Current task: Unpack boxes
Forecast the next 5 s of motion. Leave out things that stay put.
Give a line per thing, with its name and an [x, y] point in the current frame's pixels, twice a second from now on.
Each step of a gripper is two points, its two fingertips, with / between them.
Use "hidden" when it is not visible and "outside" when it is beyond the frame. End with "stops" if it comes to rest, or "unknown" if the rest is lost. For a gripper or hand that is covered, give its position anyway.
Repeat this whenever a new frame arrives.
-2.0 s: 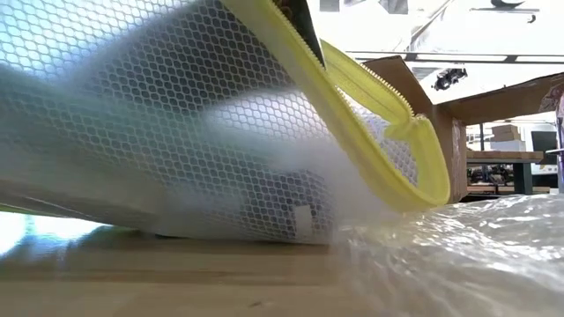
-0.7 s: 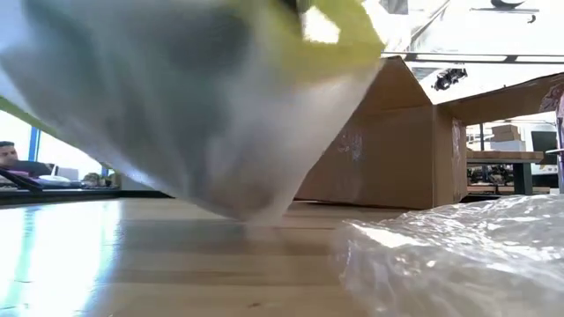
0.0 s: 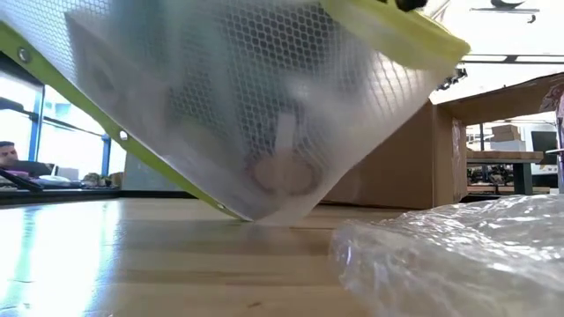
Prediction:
mesh pouch with yellow zipper: [225, 84] [225, 88] [234, 88] [231, 110] [218, 114] [198, 114] [201, 114] [180, 113] [173, 128] [167, 154] [101, 183]
robot's left gripper: outside outside outside outside outside outside outside outside [154, 48]/[154, 48] [221, 119]/[221, 119] [41, 188]/[41, 188]
robot's right gripper: outside [390, 62]/[383, 66] outside outside outside outside outside outside outside outside outside

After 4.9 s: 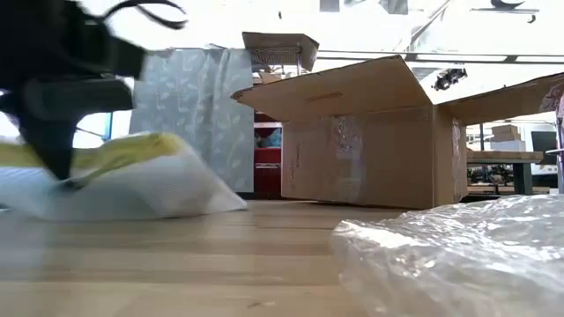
mesh pouch with yellow zipper: [101, 180] [101, 191] stops
brown cardboard box: [383, 137] [383, 137] [383, 137] [383, 137] [378, 121] [369, 92] [360, 79] [361, 88] [386, 74] [321, 108] [379, 90]
robot's left gripper: [60, 172]/[60, 172] [75, 129]/[85, 123] outside [345, 3]/[332, 19] [356, 94]/[351, 116] [360, 38]/[361, 38] outside [222, 43]/[222, 43] outside [197, 64]/[197, 64] outside

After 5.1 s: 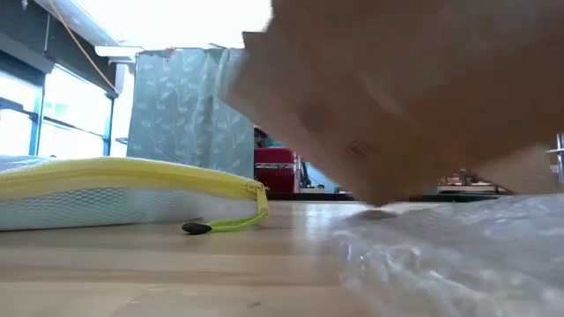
brown cardboard box: [410, 79] [317, 122] [375, 92] [339, 84] [286, 65] [233, 46] [287, 65] [355, 71] [352, 86] [360, 101] [389, 89]
robot's left gripper: outside [211, 48]/[211, 48] outside outside outside outside outside outside outside outside outside
robot's right gripper: outside outside outside outside outside outside outside/[459, 7] outside/[455, 9] [393, 44]/[405, 46] [338, 55]/[362, 55] outside

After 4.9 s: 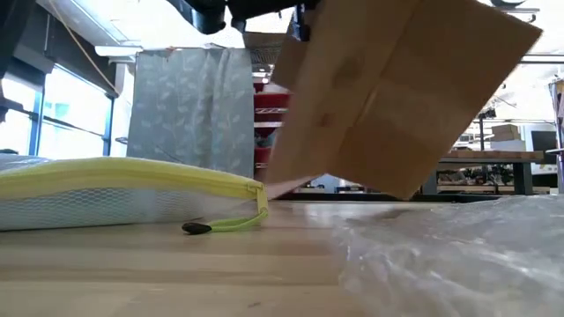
brown cardboard box: [392, 88] [377, 95] [363, 102] [360, 103] [381, 74] [355, 74] [329, 92] [293, 82] [264, 90] [302, 72] [341, 58]
robot's left gripper: outside outside outside [291, 8]/[291, 8] outside [283, 15]/[283, 15] [264, 9]/[264, 9] outside outside outside outside
robot's right gripper: outside outside outside outside outside outside [450, 4]/[464, 20] [458, 39]/[475, 45] [456, 42]/[467, 47] [465, 89]/[486, 90] [479, 80]/[496, 80]

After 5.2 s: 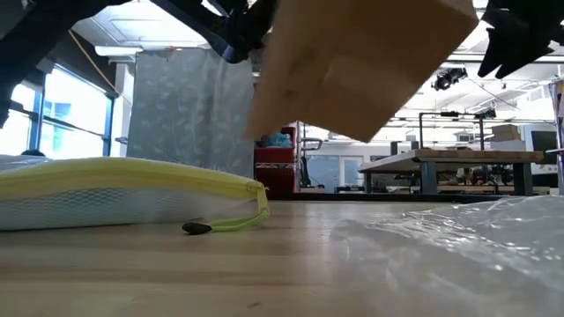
brown cardboard box: [357, 53] [273, 18] [301, 7] [309, 0] [332, 3] [348, 20] [353, 65] [340, 86] [325, 101] [277, 103] [256, 122]
clear plastic wrap: [467, 260] [467, 260] [467, 260] [467, 260] [467, 260] [467, 260] [467, 260] [467, 260] [467, 260] [458, 262] [443, 268]
robot's left gripper: outside outside outside outside outside outside [267, 52]/[267, 52] [224, 93]/[224, 93] [180, 148]/[180, 148] [165, 142]/[166, 143] [196, 51]/[202, 49]
robot's right gripper: [479, 76]/[494, 77] [422, 90]/[436, 101] [401, 101]/[410, 122] [391, 106]/[399, 128] [413, 12]/[403, 42] [414, 26]/[407, 56] [415, 50]/[413, 82] [415, 102]/[421, 130] [428, 96]/[441, 112] [436, 112]/[451, 120] [442, 143]/[453, 144]

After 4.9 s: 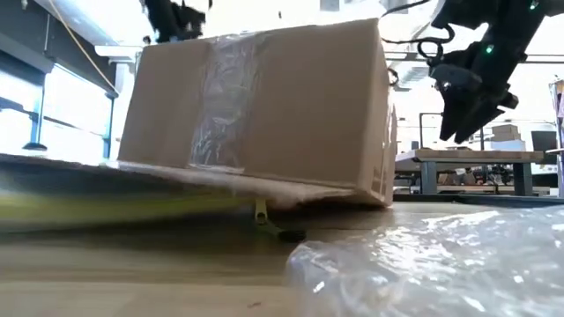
brown cardboard box: [256, 119] [256, 130] [262, 120] [264, 121] stops
robot's left gripper: [183, 74]/[189, 75] [223, 58]/[226, 53] [212, 98]/[215, 98] [234, 12]/[237, 10] outside outside [297, 4]/outside outside outside outside outside
robot's right gripper: [442, 140]/[454, 142] [431, 139]/[432, 142] [501, 43]/[482, 66] outside outside outside outside outside outside outside outside

